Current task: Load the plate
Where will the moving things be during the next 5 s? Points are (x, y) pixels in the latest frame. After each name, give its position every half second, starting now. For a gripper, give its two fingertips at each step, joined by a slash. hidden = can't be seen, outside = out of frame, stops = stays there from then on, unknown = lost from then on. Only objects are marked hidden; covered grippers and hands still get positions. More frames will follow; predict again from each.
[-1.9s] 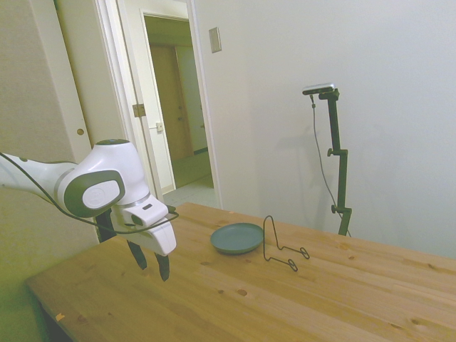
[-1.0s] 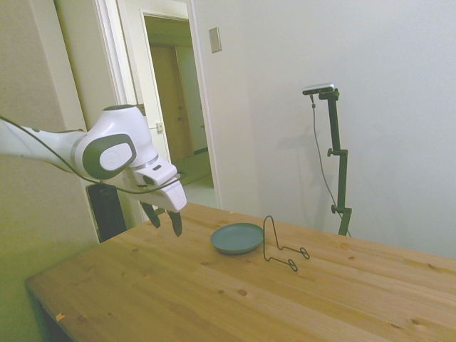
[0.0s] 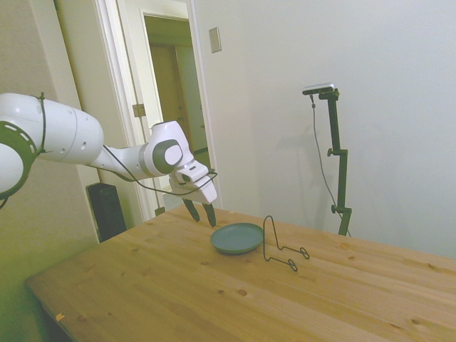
teal plate: (237, 238) (237, 238) (237, 238) (237, 237) (237, 240) (237, 240) (237, 240) (239, 240) (242, 241) (245, 242) (240, 249)
gripper: (213, 223)/(199, 218) (222, 228)/(209, 224) (224, 230)/(211, 227) (225, 234)/(212, 232) (223, 232)/(210, 229) (224, 234)/(212, 232) (227, 236)/(215, 234) (228, 239)/(216, 236) (230, 239)/(218, 237) (227, 239)/(221, 238) (224, 237)/(223, 237)

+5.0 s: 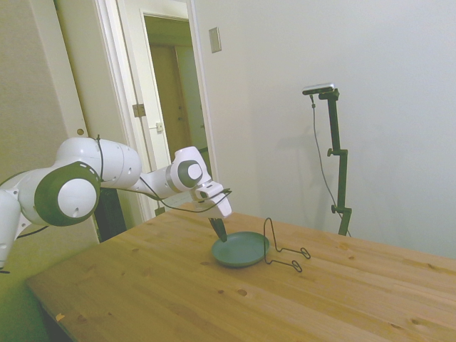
teal plate: (240, 249) (227, 244) (214, 239) (200, 222) (214, 213) (227, 205) (243, 196) (260, 186) (269, 188) (276, 192) (281, 198)
gripper: (224, 237)/(223, 237) (221, 234)/(221, 234) (196, 221)/(196, 221) (180, 203)/(180, 203) (190, 191)/(190, 191) (202, 182)/(202, 182) (208, 168)/(208, 168) (235, 159)/(235, 159) (255, 166)/(255, 166) (258, 167)/(258, 167) (264, 173)/(264, 173)

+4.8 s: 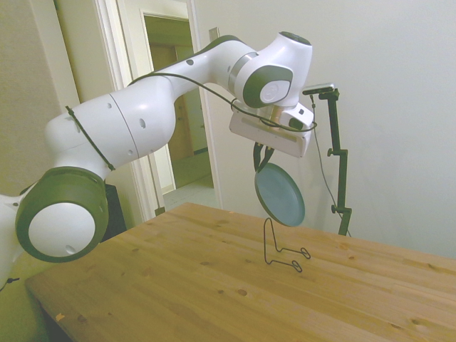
teal plate: (280, 194) (283, 204) (287, 214) (289, 221) (289, 225) (287, 228) (284, 230) (279, 233) stops
gripper: (258, 169)/(258, 169) (265, 182)/(265, 182) (269, 189)/(269, 189) (269, 194)/(269, 194) (270, 199)/(270, 199) (269, 202)/(269, 202) (267, 204)/(267, 204) (262, 206)/(262, 206) (260, 209)/(260, 209) (259, 208)/(259, 208) (260, 203)/(260, 203)

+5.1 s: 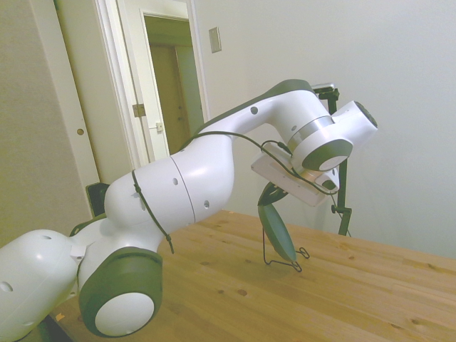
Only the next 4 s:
teal plate: (277, 232) (281, 226) (282, 224) (284, 223) (283, 224) (279, 227) (277, 232) (276, 235) (276, 236)
gripper: (260, 203)/(260, 203) (263, 197)/(263, 197) (266, 196)/(266, 196) (269, 195)/(269, 195) (268, 195)/(268, 195) (265, 200)/(265, 200) (263, 203)/(263, 203) (262, 207)/(262, 207) (262, 208)/(262, 208)

